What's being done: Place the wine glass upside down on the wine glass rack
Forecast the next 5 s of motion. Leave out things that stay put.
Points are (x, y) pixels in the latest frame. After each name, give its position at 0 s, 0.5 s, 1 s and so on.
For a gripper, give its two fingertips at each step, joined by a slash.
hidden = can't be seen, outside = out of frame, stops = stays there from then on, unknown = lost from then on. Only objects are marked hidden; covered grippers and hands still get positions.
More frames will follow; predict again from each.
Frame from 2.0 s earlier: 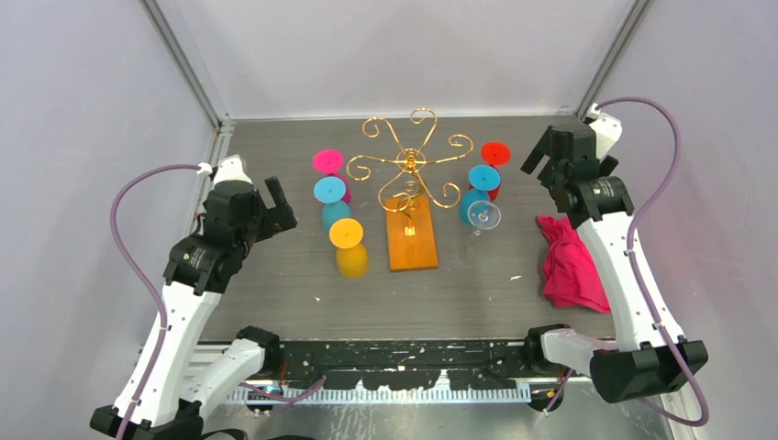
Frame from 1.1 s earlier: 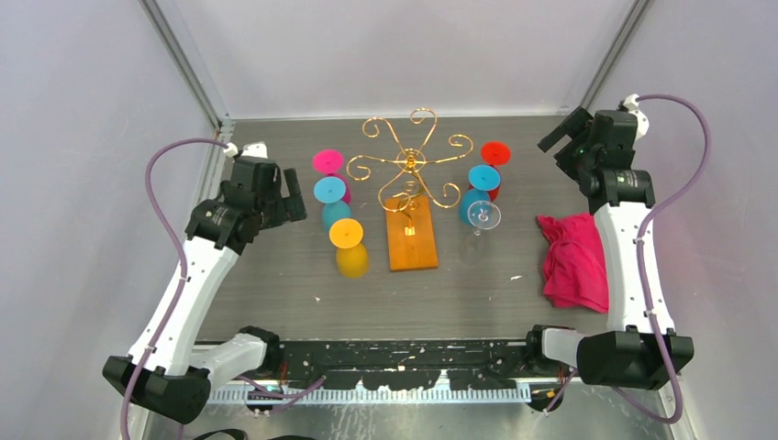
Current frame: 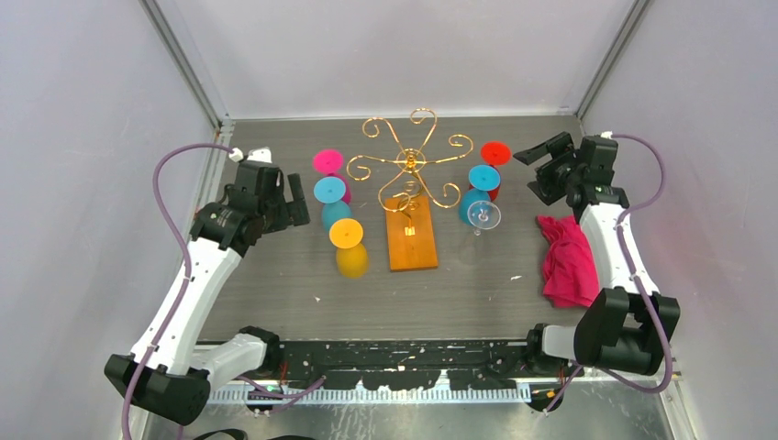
red wine glass: (492, 171) (492, 171) (492, 171) (492, 171) (492, 171) (492, 171) (491, 171) (493, 172) (497, 165) (497, 143) (497, 133)
robot's right gripper: (517, 156)/(529, 182) (514, 153)/(525, 180) (509, 153)/(519, 177) (494, 142)/(502, 162) (495, 142)/(502, 159) (497, 149)/(503, 163) (500, 153)/(503, 160) (499, 155)/(499, 155) (500, 154)/(500, 154) (506, 122)/(506, 122) (506, 115)/(506, 115)

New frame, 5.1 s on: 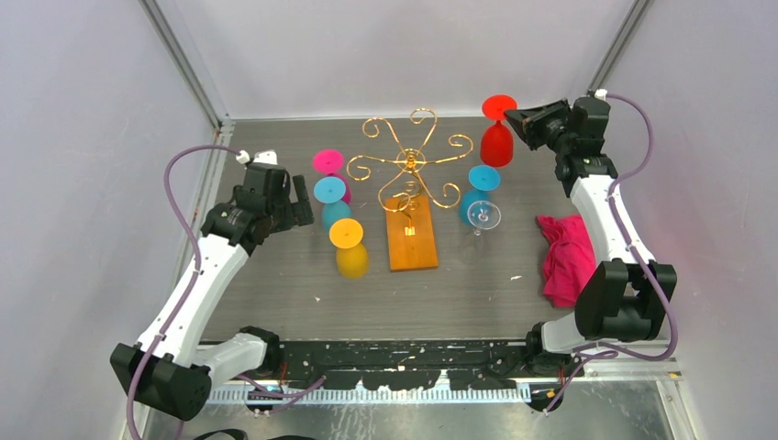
red wine glass: (497, 131) (482, 125) (459, 123) (451, 129) (446, 132) (438, 115) (420, 119) (413, 129) (416, 137) (422, 136) (428, 135)
robot's right gripper: (506, 114)/(506, 114) (498, 108)/(498, 108) (462, 109)/(462, 109) (462, 115)/(462, 115) (454, 116)/(454, 116) (445, 99)/(445, 99) (425, 102)/(425, 102) (416, 113)/(416, 113) (422, 122)/(422, 122) (426, 123)/(426, 123) (433, 120)/(433, 120)

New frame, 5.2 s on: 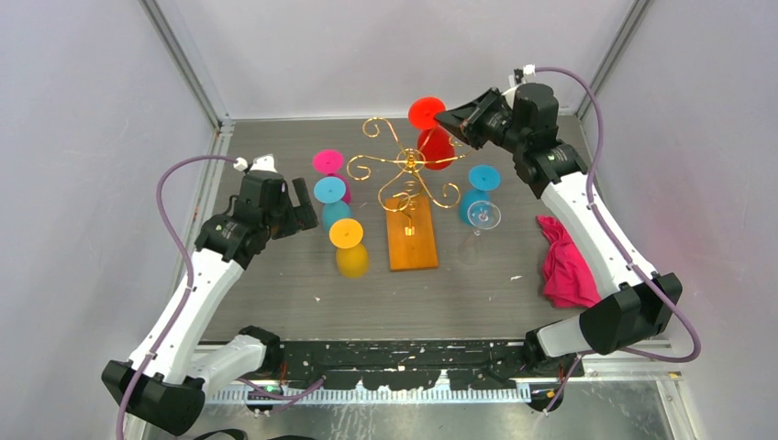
red wine glass: (432, 134) (434, 132) (430, 127) (430, 128) (427, 128) (423, 128) (426, 139) (418, 138) stops
robot's right gripper: (437, 118)/(437, 118) (438, 117)/(438, 117) (436, 111)/(436, 111) (434, 112)/(434, 112) (432, 112)/(432, 112) (428, 112)/(428, 112) (427, 111)/(430, 116) (423, 112)/(431, 122) (429, 114)/(437, 124) (437, 117)/(445, 128) (451, 120)/(461, 130)

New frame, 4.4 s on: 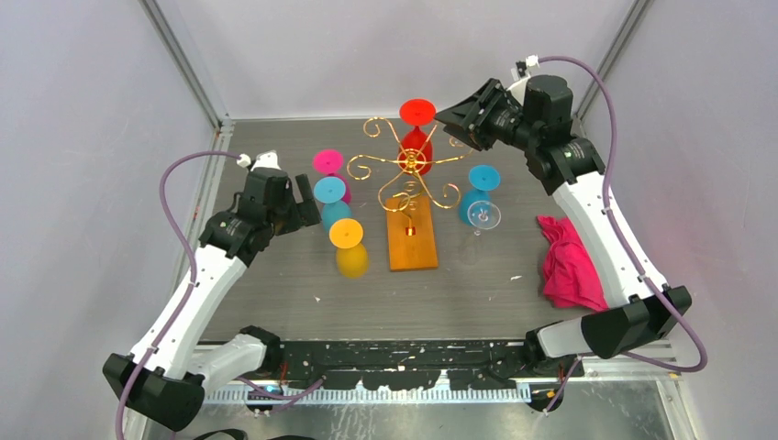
robot's left gripper: (281, 220)/(317, 210) (281, 216)/(317, 204) (275, 211)/(310, 193) (277, 202)/(302, 177) (297, 188)/(312, 164) (306, 176)/(316, 156) (311, 173)/(320, 157) (313, 159)/(318, 149) (316, 169)/(320, 159) stops
robot's right gripper: (436, 117)/(444, 127) (449, 121)/(458, 131) (480, 110)/(492, 118) (496, 121)/(507, 131) (502, 115)/(512, 125) stops

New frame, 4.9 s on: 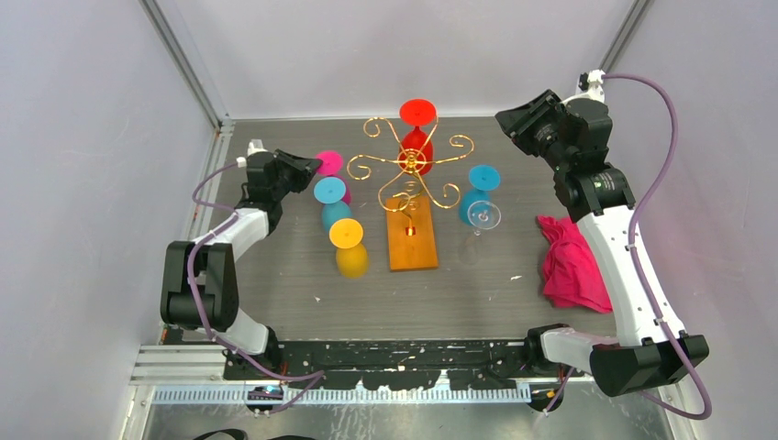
pink wine glass: (332, 177) (322, 179) (314, 166) (303, 146) (301, 129) (309, 123) (321, 129) (336, 138) (353, 147) (365, 150) (374, 149)
robot's left gripper: (317, 165)/(319, 161) (315, 157)/(315, 156) (310, 152)/(310, 152) (293, 126)/(294, 125) (288, 105)/(289, 104) (294, 104)/(294, 103) (305, 102)/(305, 101) (323, 113)/(323, 112) (341, 121)/(341, 121) (352, 125)/(352, 124) (366, 126)/(366, 125)
robot's right gripper: (500, 114)/(508, 121) (500, 118)/(507, 124) (503, 118)/(510, 124) (504, 115)/(511, 122) (511, 116)/(518, 123) (519, 116)/(527, 123) (528, 115)/(535, 122) (532, 117)/(539, 125) (533, 120)/(541, 127) stops

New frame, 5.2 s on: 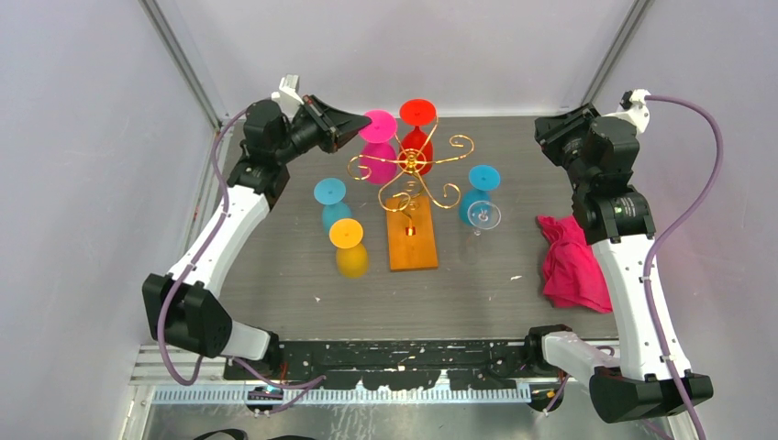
robot's left gripper: (369, 121)/(370, 120) (376, 113)/(377, 112) (380, 112)/(380, 111) (371, 109)/(371, 108) (366, 112)/(367, 111) (363, 117)/(363, 117) (361, 126)/(362, 120) (358, 135)/(361, 124) (334, 146)/(339, 132) (316, 169)/(324, 153) (304, 200)/(316, 183)
robot's right gripper: (540, 120)/(548, 127) (543, 119)/(550, 127) (543, 119)/(551, 127) (543, 119)/(550, 127) (543, 119)/(551, 127) (545, 119)/(552, 126) (547, 119)/(554, 126) (547, 119)/(554, 127) (542, 122)/(552, 133) (533, 138)/(545, 152) (513, 171)/(525, 186)

